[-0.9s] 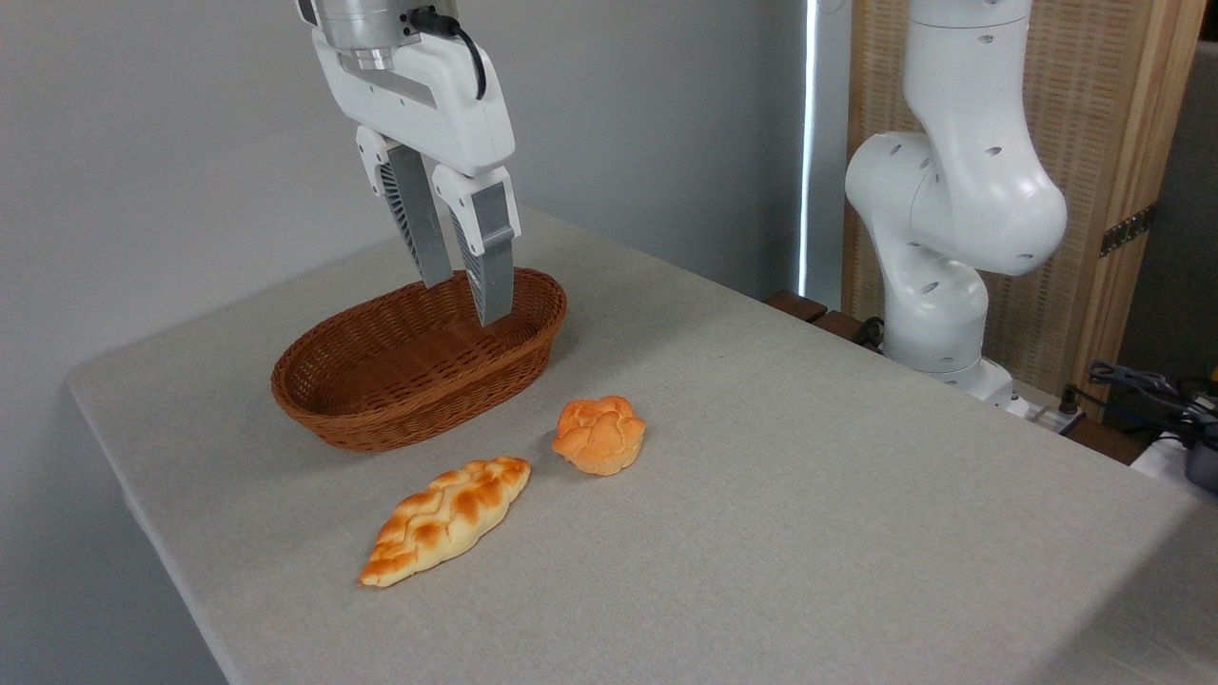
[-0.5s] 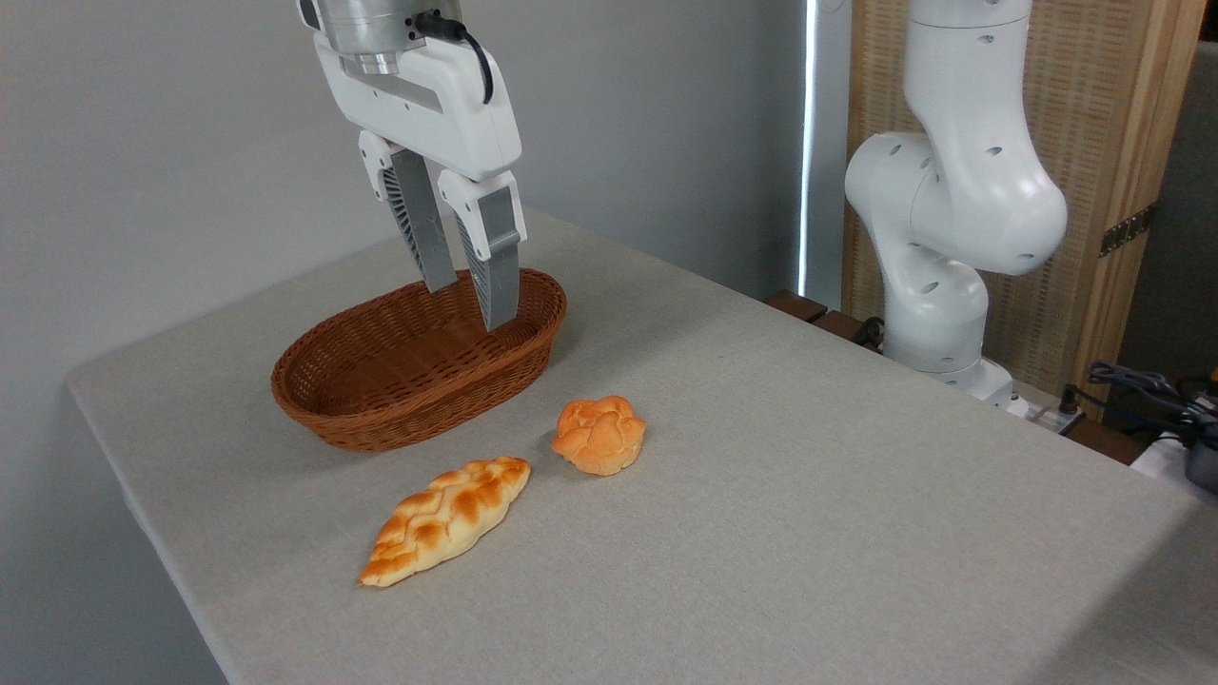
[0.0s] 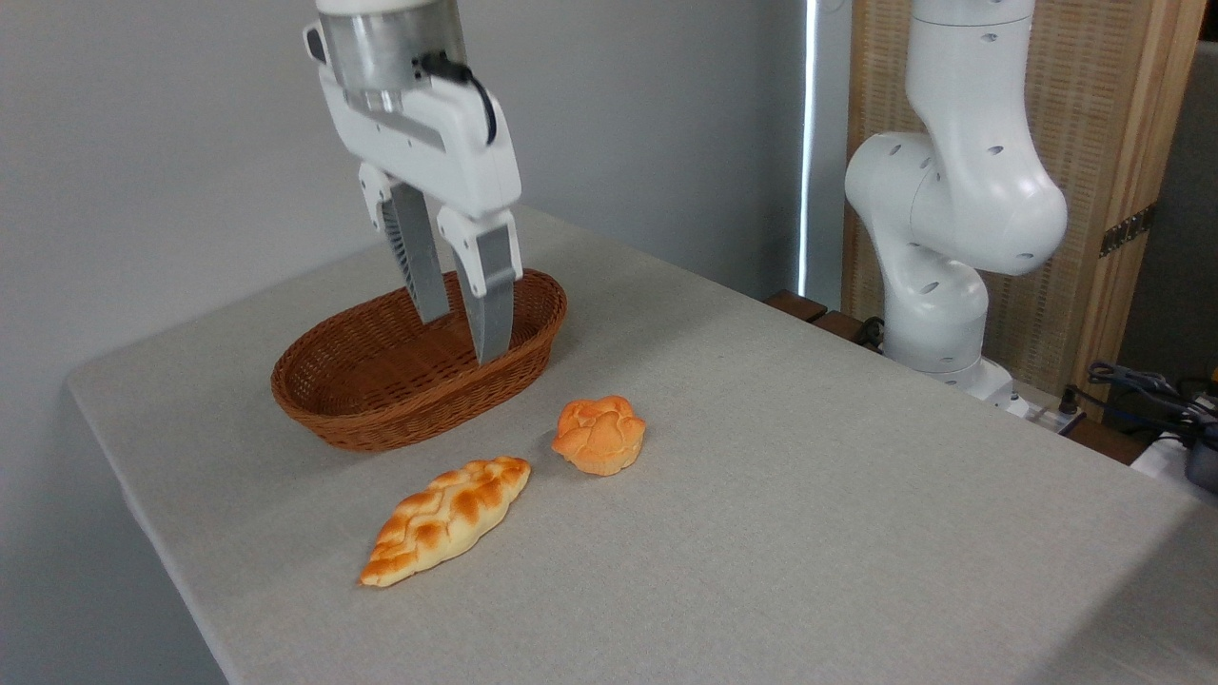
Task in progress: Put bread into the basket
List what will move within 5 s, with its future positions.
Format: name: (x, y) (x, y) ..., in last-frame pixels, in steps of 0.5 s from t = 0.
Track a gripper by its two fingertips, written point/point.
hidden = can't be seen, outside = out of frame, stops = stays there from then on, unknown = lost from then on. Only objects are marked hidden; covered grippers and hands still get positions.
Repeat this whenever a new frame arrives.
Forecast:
long braided bread loaf: (445, 519) (445, 519) (445, 519) (445, 519) (445, 519) (443, 519) (442, 521) (431, 512) (390, 450) (392, 320) (394, 341)
white gripper with gray fingers: (434, 318)/(493, 358) (424, 428)/(480, 474) (420, 461)/(478, 505) (421, 470)/(480, 513) (432, 478)/(489, 521) (442, 481)/(493, 523) (419, 493)/(472, 538) (411, 487)/(453, 524) (375, 423)/(414, 456) (377, 304)/(407, 327) (379, 323)/(409, 346)

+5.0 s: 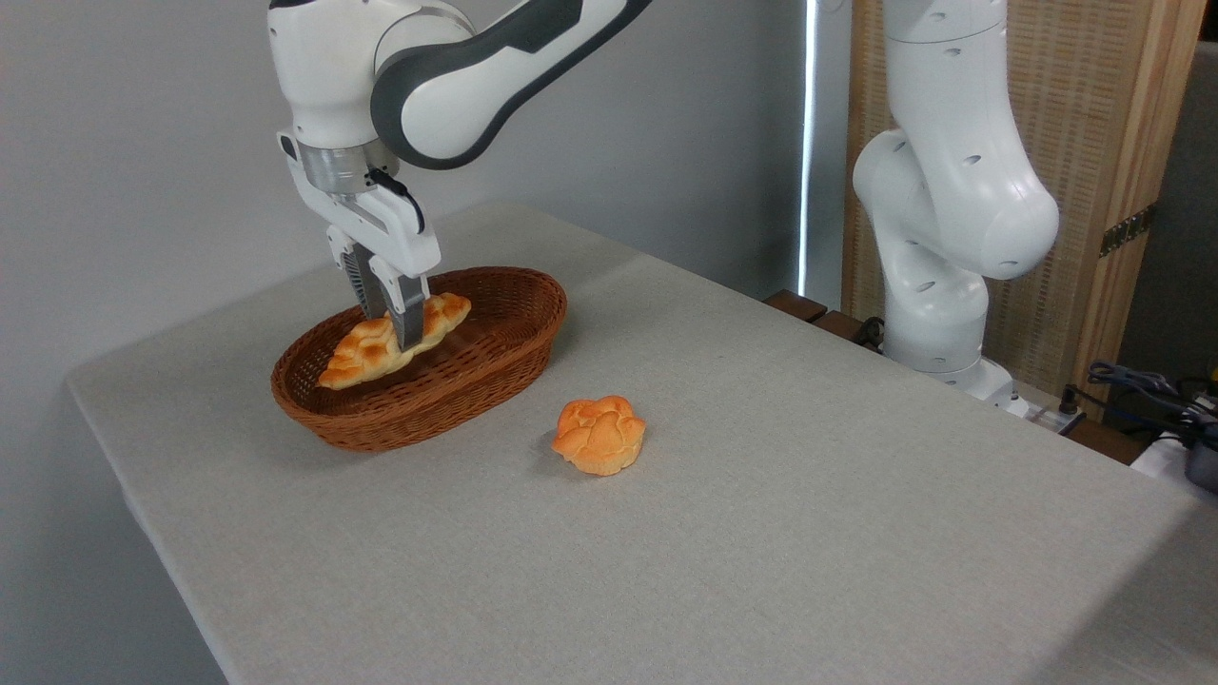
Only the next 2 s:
white gripper with gray fingers: (379, 323)/(409, 346) (365, 318)/(415, 354) (374, 330)/(419, 372) (402, 320)/(453, 365) (421, 300)/(475, 344)

